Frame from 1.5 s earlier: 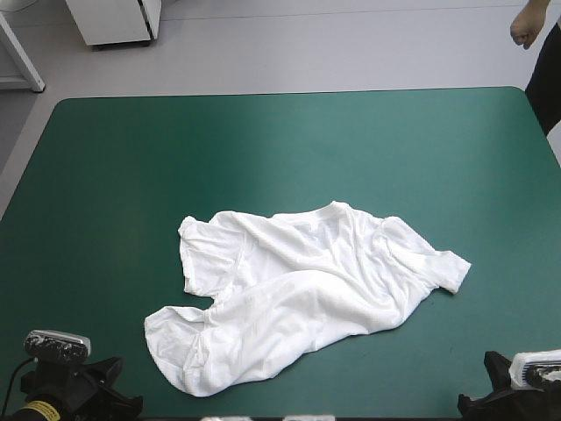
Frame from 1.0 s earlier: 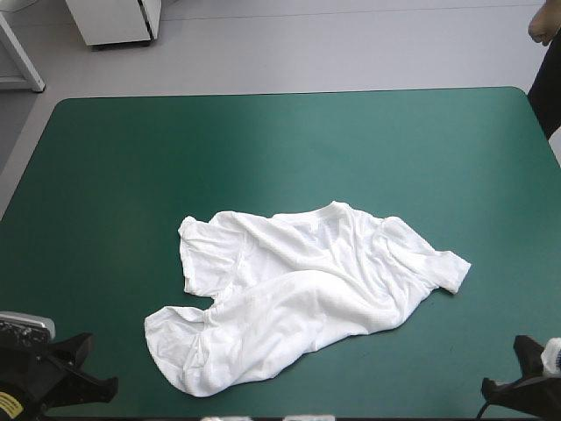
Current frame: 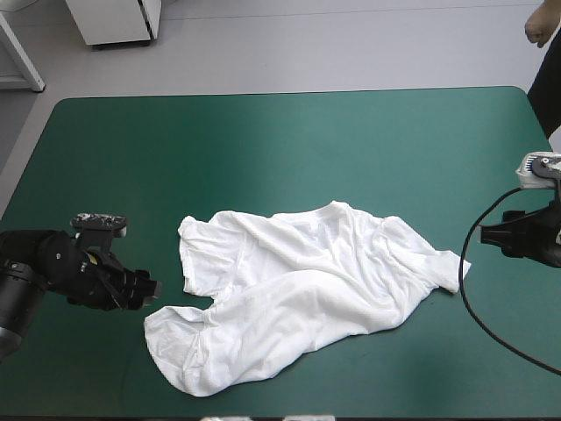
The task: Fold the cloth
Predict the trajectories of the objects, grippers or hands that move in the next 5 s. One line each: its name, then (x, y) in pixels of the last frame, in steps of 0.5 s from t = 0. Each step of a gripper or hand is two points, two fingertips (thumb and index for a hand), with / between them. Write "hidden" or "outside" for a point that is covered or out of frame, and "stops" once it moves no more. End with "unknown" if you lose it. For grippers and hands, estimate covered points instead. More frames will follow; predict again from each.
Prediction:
white T-shirt: (300, 288) (300, 288) (301, 288) (302, 288) (302, 288) (302, 288) (301, 288) (300, 266) (301, 217) (286, 204) (286, 251)
left gripper: (149, 274)/(130, 298) (158, 290)/(144, 307) (167, 306)/(158, 316) (175, 322)/(172, 325) (175, 322)/(172, 325) (175, 322)/(172, 325) (176, 321)/(173, 325) (164, 257)/(160, 260) (118, 131)/(113, 135) (39, 56)/(34, 60) (37, 70)/(33, 74)
right gripper: (504, 251)/(508, 213) (488, 250)/(492, 214) (473, 250)/(477, 215) (457, 249)/(461, 216) (447, 258)/(472, 251) (437, 271)/(467, 278) (440, 273)/(446, 274) (464, 236)/(468, 233) (512, 139)/(516, 136) (559, 86)/(559, 82) outside
human hand: (541, 46)/(532, 41) (543, 48)/(534, 43) (544, 49)/(536, 45) (546, 51)/(537, 46) (547, 51)/(539, 46) (551, 51)/(541, 46) stops

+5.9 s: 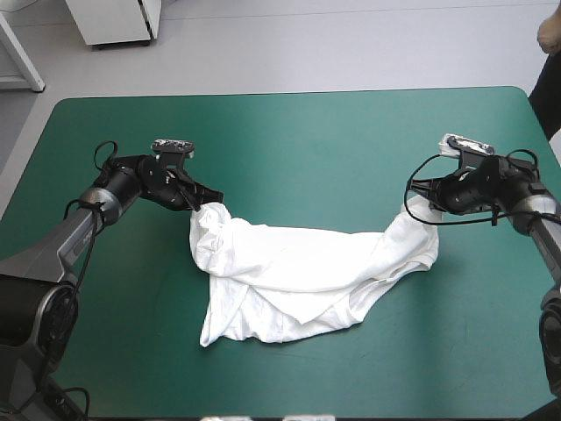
white T-shirt: (307, 271) (307, 271) (307, 271) (307, 271) (307, 271) (307, 271) (307, 271) (307, 271) (307, 271) (305, 236) (303, 191)
left gripper: (203, 203)/(200, 207) (195, 185)/(182, 203) (200, 207)/(179, 232) (215, 277)/(191, 300) (226, 318)/(201, 338) (224, 331)/(205, 343) (220, 337)/(214, 342) (219, 339)/(216, 341) (219, 339)/(216, 341) (179, 263)/(175, 264) (129, 167)/(124, 166)
right gripper: (430, 206)/(434, 204) (438, 200)/(443, 180) (451, 201)/(456, 170) (459, 205)/(463, 170) (459, 206)/(464, 171) (458, 212)/(462, 178) (450, 238)/(457, 206) (429, 254)/(455, 246) (417, 260)/(445, 262) (448, 216)/(470, 215) (491, 159)/(505, 153)

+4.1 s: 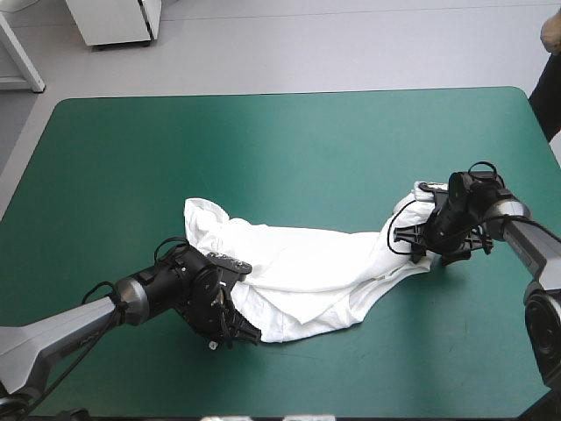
white T-shirt: (307, 271) (304, 226) (302, 181) (300, 136) (326, 229) (333, 260) (336, 277) (337, 287) stops
left gripper: (219, 339)/(216, 341) (169, 243)/(164, 243) (118, 147)/(113, 146) (68, 51)/(62, 48) (101, 78)/(94, 73) (147, 109)/(141, 106) (195, 140)/(191, 141) (227, 161)/(223, 164) (215, 134)/(202, 156) (209, 162)/(191, 187) (227, 256)/(207, 285)
right gripper: (415, 261)/(443, 264) (457, 204)/(478, 202) (500, 147)/(513, 140) (542, 90)/(548, 78) (520, 89)/(525, 77) (476, 117)/(481, 110) (429, 152)/(434, 149) (397, 176)/(403, 177) (402, 167)/(430, 168) (442, 165)/(445, 132) (465, 209)/(466, 173)

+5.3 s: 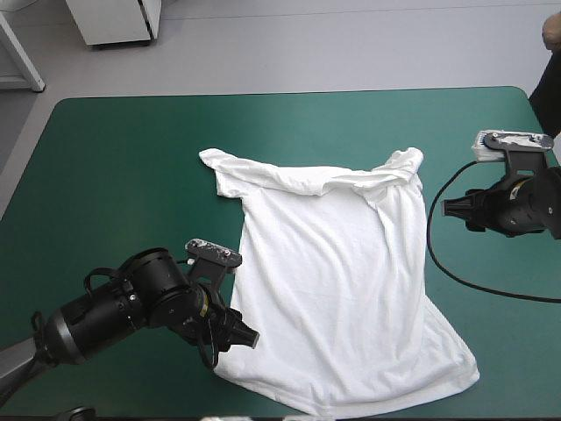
white T-shirt: (337, 287) (337, 287) (337, 287) (337, 287) (337, 287) (337, 287) (337, 287) (337, 278) (331, 230) (326, 183) (304, 156)
left gripper: (239, 316)/(217, 346) (238, 338)/(223, 358) (236, 360)/(228, 369) (235, 374)/(231, 377) (235, 374)/(231, 377) (235, 374)/(231, 377) (235, 374)/(231, 377) (230, 353)/(226, 356) (203, 241)/(198, 240) (176, 128)/(171, 123) (101, 9)/(95, 4)
right gripper: (467, 229)/(469, 192) (468, 237)/(469, 200) (468, 245)/(470, 207) (467, 288)/(469, 251) (460, 362)/(470, 333) (452, 370)/(476, 360) (451, 367)/(475, 374) (458, 349)/(463, 351) (479, 253)/(483, 252) (499, 157)/(504, 153) (531, 24)/(537, 14)

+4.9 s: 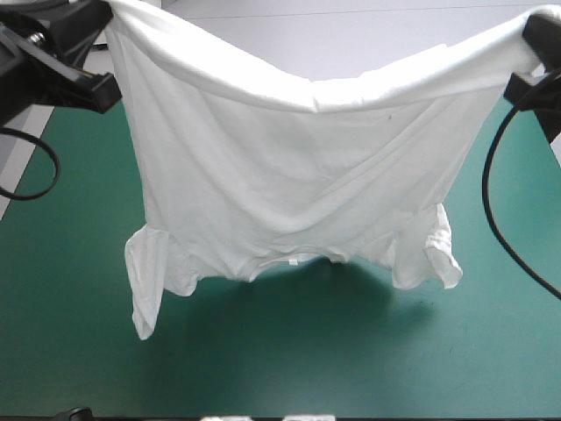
white T-shirt: (302, 158) (308, 146) (295, 72) (294, 79) (295, 93) (297, 121) (294, 160) (297, 199) (299, 215) (301, 228) (301, 228)
left gripper: (111, 11)/(105, 4) (58, 0)/(52, 0) (132, 0)/(128, 0) (171, 10)/(167, 10) (197, 44)/(193, 44) (198, 118)/(193, 118) (183, 205)/(179, 205) (181, 268)/(175, 268) (180, 283)/(170, 282) (178, 284)/(163, 282) (177, 220)/(158, 227)
right gripper: (524, 30)/(531, 18) (557, 0)/(557, 0) (468, 1)/(472, 1) (420, 38)/(424, 37) (391, 80)/(396, 80) (396, 136)/(400, 136) (411, 209)/(415, 207) (420, 273)/(424, 268) (418, 301)/(420, 281) (419, 308)/(419, 276) (428, 246)/(429, 211)

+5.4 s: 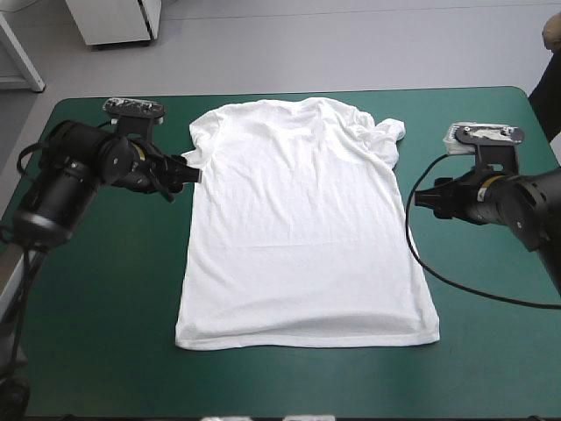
white T-shirt: (301, 228) (301, 228) (301, 228) (301, 228) (301, 228) (301, 228) (301, 228) (302, 227) (304, 200) (300, 149) (305, 141)
left gripper: (186, 159)/(174, 188) (194, 174)/(177, 190) (203, 189)/(180, 193) (207, 197)/(189, 195) (203, 195)/(200, 195) (203, 195)/(200, 195) (203, 195)/(200, 195) (208, 192)/(205, 192) (195, 132)/(192, 133) (160, 89)/(157, 91) (153, 73)/(149, 75)
right gripper: (436, 216)/(437, 180) (439, 204)/(441, 170) (442, 193)/(445, 159) (436, 183)/(440, 152) (411, 176)/(425, 158) (391, 174)/(416, 173) (381, 186)/(401, 187) (385, 190)/(390, 189) (410, 130)/(414, 130) (446, 93)/(451, 92) (455, 76)/(459, 74)

